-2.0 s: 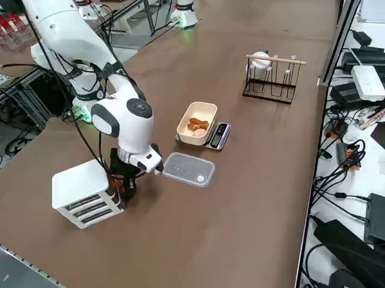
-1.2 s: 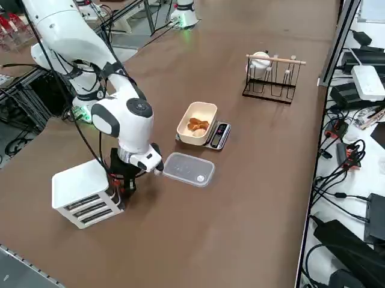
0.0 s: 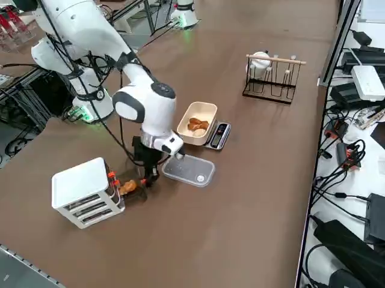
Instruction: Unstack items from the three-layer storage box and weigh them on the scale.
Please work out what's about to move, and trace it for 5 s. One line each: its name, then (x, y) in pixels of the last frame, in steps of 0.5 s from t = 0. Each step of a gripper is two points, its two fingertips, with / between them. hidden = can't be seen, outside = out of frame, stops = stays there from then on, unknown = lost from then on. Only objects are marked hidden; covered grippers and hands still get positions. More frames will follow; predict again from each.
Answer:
dark translucent drawer with orange knob: (127, 188) (131, 186) (135, 185) stops
orange-brown toy chicken piece: (128, 187) (131, 186) (135, 184) (137, 184) (137, 184) (137, 184) (137, 184) (137, 184) (136, 181) (138, 169) (139, 157)
gripper: (147, 185)/(147, 183) (157, 180)/(156, 179) (160, 178)/(159, 175) (169, 174)/(167, 158) (150, 175)/(148, 157) (135, 187)/(134, 170) (138, 189)/(136, 173) (140, 192)/(138, 176) (139, 196)/(138, 180) (139, 193)/(138, 184) (136, 182)/(135, 172)

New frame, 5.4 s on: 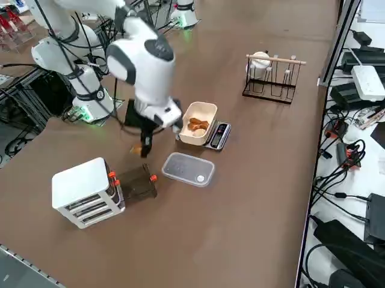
dark translucent drawer with orange knob: (137, 184) (137, 184) (137, 184) (137, 184) (137, 184) (137, 184) (131, 187) (122, 190) (115, 193) (110, 195) (108, 196)
orange-brown toy chicken piece: (140, 148) (173, 124) (193, 120) (196, 129) stops
gripper: (144, 155)/(144, 145) (175, 122)/(178, 113) (193, 122)/(196, 113) (189, 129)/(194, 112) (166, 147)/(166, 143) (159, 164)/(159, 164) (155, 172)/(154, 172) (145, 178)/(145, 178) (131, 185)/(131, 185) (124, 188)/(124, 187) (124, 188)/(124, 187)

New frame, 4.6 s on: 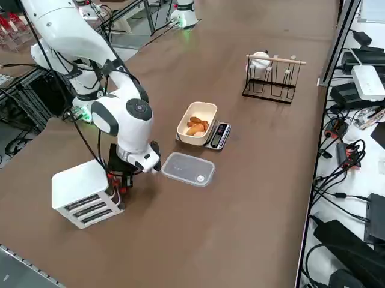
gripper: (124, 188)/(124, 187) (124, 188)/(124, 187) (124, 183)/(124, 182) (151, 144)/(151, 143) (175, 118)/(181, 110) (169, 99)/(184, 80) (170, 61)/(184, 45) (177, 42)/(190, 28) stops

